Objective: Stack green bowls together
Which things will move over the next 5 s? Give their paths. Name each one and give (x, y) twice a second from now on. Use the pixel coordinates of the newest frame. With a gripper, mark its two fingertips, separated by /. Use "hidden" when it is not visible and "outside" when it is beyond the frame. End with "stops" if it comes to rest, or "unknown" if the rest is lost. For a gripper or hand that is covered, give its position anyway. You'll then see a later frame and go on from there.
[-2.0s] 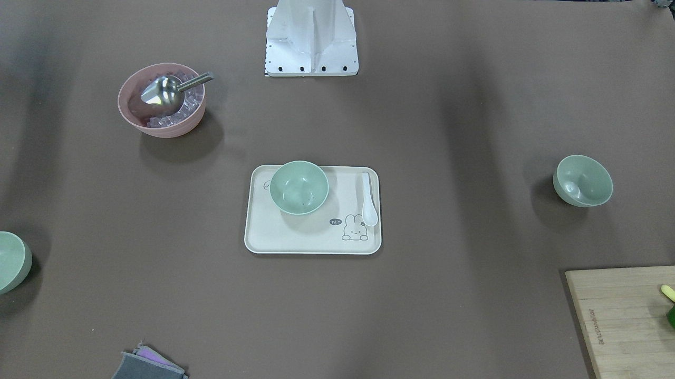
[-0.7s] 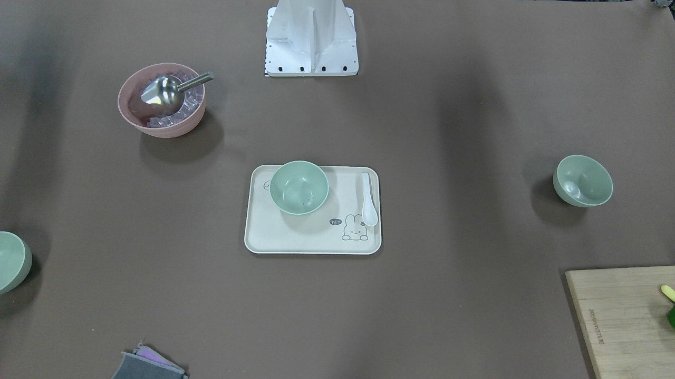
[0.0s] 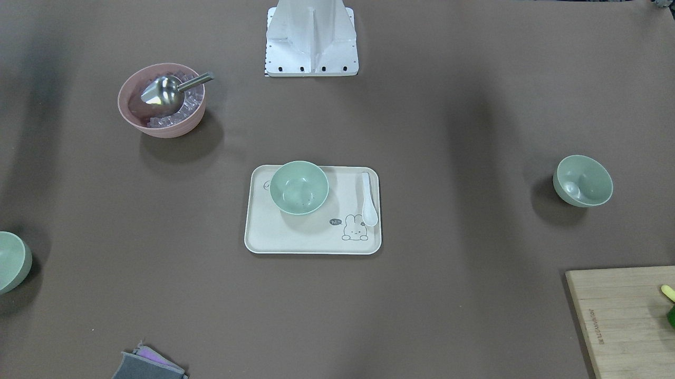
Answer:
green bowl: (583, 181) (583, 181) (583, 181) (583, 181) (583, 181) (581, 182) (578, 182) (547, 174) (506, 164) (453, 157) (376, 155)
robot's left gripper: outside outside/(668, 158) (662, 189)/(626, 180) (643, 194)/(607, 187) (623, 193)/(600, 187) (617, 193)/(598, 187) (607, 191)/(605, 190) (593, 184)/(592, 183) (557, 168)/(556, 167) (487, 166)/(486, 166) (407, 163)/(406, 163)

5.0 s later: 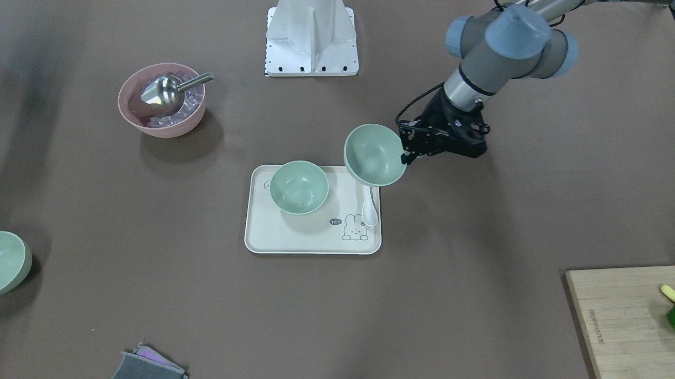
green bowl: (376, 155) (325, 163) (293, 169) (294, 174) (294, 178) (295, 182) (297, 184) (298, 187) stops
robot's left gripper: (407, 163)/(405, 163) (348, 158)/(347, 158) (322, 174)/(320, 174) (322, 178)/(321, 178) (325, 180)/(323, 180) (327, 182)/(325, 182) (328, 184)/(327, 184) (330, 187)/(329, 187) (331, 189)/(330, 189) (332, 189)/(330, 189) (337, 187)/(320, 187)

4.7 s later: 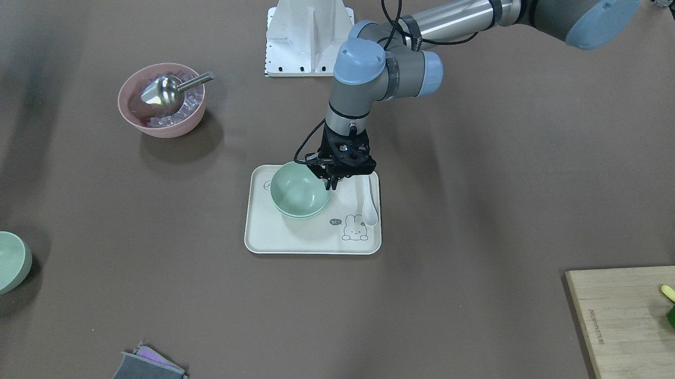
robot's left gripper: (332, 189)/(329, 189) (345, 182)/(313, 181) (420, 158)/(378, 153) (573, 153)/(526, 141) outside/(632, 142) outside/(644, 137) outside/(647, 135) stops

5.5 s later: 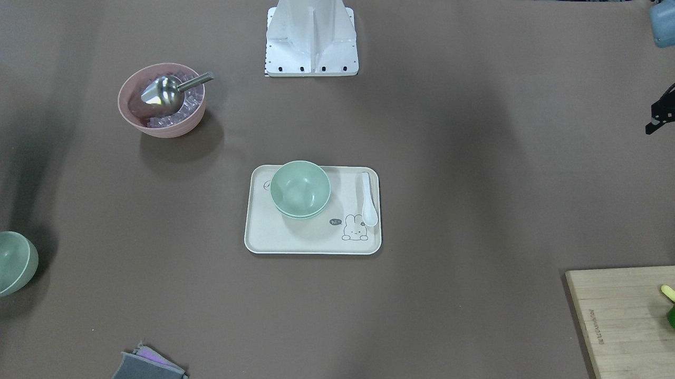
green bowl: (6, 264) (12, 267) (28, 259) (63, 246) (130, 232) (198, 219) (250, 207) (270, 198) (290, 189) (298, 185) (298, 183)
robot's left gripper: outside/(649, 131) outside/(649, 131) outside/(658, 129) outside outside outside stops
robot's right gripper: outside outside outside (26, 242)/(23, 242) (109, 226)/(107, 225) (180, 208)/(178, 207) (229, 195)/(227, 194) (263, 185)/(261, 184) (271, 177)/(269, 176) stops

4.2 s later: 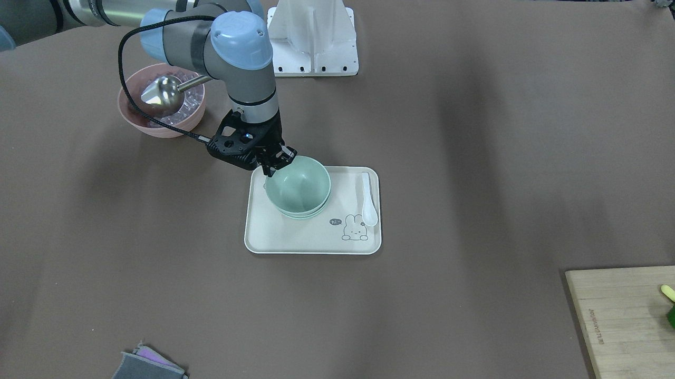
robot's right gripper: (272, 176)/(270, 175) (273, 174)/(271, 173) (274, 173)/(272, 172) (273, 174)/(272, 173) (274, 175)/(271, 174) (284, 178)/(257, 171) (255, 187)/(213, 179) (137, 207)/(86, 204) outside outside outside

